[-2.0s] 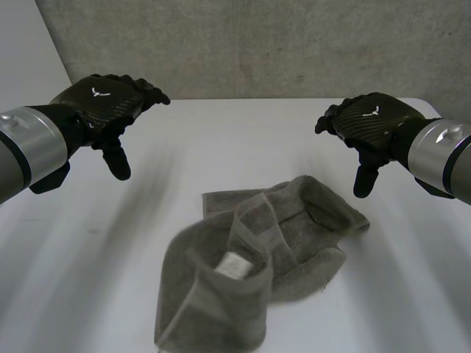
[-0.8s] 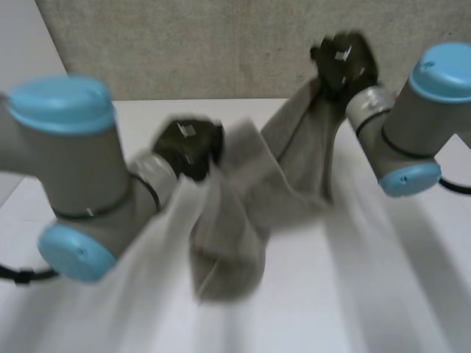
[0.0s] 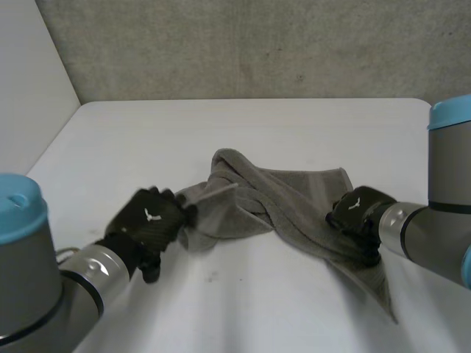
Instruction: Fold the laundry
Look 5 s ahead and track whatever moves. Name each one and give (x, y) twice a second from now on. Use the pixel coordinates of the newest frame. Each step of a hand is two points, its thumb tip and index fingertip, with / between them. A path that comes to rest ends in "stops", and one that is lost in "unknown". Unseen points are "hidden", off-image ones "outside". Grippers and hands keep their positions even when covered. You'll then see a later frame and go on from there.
gray towel: (283, 213) (283, 210) (281, 216) (286, 215) (283, 212) (273, 209) (227, 183) (215, 190) (219, 199) (238, 209) (234, 207)
left hand: (151, 279)/(194, 221) (197, 221)/(221, 146) (181, 218)/(205, 136) (232, 231)/(252, 179) (230, 200)/(245, 166) (203, 141)/(216, 115) (171, 59)/(189, 29) (134, 79)/(147, 57) (123, 127)/(131, 111) (134, 172)/(142, 156) (124, 143)/(133, 127)
right hand: (370, 262)/(329, 219) (369, 237)/(335, 187) (366, 240)/(333, 187) (364, 246)/(331, 193) (364, 244)/(332, 188) (367, 226)/(338, 163) (342, 247)/(316, 190) (333, 215)/(316, 179) (330, 193)/(319, 168) (333, 208)/(316, 169) (325, 232)/(302, 183)

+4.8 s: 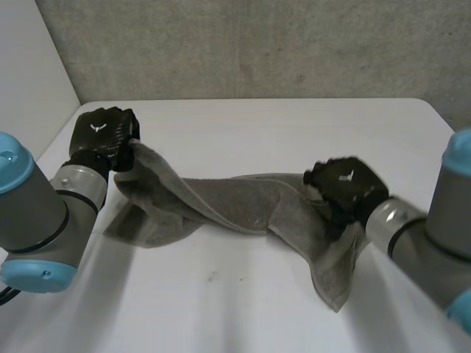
gray towel: (239, 213) (226, 198) (214, 183) (221, 191) (251, 156) (258, 111) (255, 178) (258, 174) (255, 168) (261, 182) (272, 150)
left hand: (128, 157)/(136, 141) (118, 122)/(129, 107) (108, 88)/(122, 72) (116, 119)/(130, 105) (137, 197)/(148, 185) outside (123, 130)/(132, 115) (121, 122)/(131, 106) (121, 123)/(131, 108) (116, 156)/(128, 141) (113, 199)/(126, 185)
right hand: (333, 235)/(307, 181) (314, 228)/(294, 187) (295, 222)/(282, 192) (306, 225)/(290, 204) (339, 237)/(314, 216) outside (334, 216)/(311, 179) (341, 242)/(329, 188) (355, 221)/(353, 188) (394, 213)/(381, 194) (417, 245)/(388, 222)

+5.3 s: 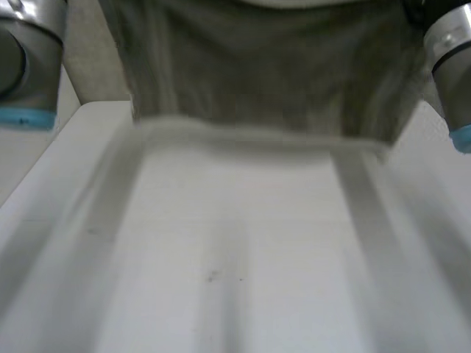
gray towel: (261, 66) (254, 167) (254, 178) (254, 177) (254, 178) (255, 176) (260, 200) (261, 200) (263, 192) (263, 187) (263, 186)
left hand: outside (116, 149)/(124, 136) (94, 152)/(101, 140) (85, 141)/(93, 128) (85, 146)/(93, 132) (92, 162)/(100, 149) (85, 210)/(96, 198) (99, 199)/(110, 172) (117, 174)/(127, 127) (132, 156)/(141, 94) (131, 173)/(139, 105)
right hand: outside (345, 206)/(322, 188) (360, 240)/(338, 192) (370, 243)/(356, 208) (375, 231)/(366, 208) (387, 198)/(380, 183) (427, 225)/(412, 211) (428, 197)/(416, 169) (419, 155)/(412, 110) (410, 130)/(407, 76) (401, 174)/(397, 143)

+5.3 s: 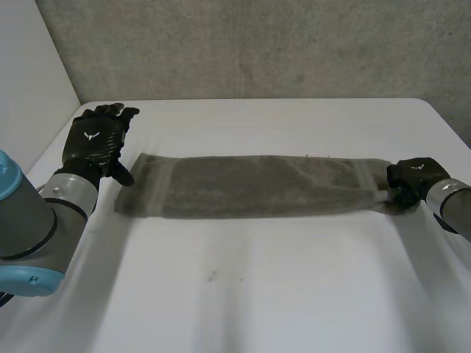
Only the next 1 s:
gray towel: (262, 186) (309, 193) (254, 195)
right hand: (395, 201)/(392, 184) (461, 143)/(452, 126) (217, 210)/(191, 188)

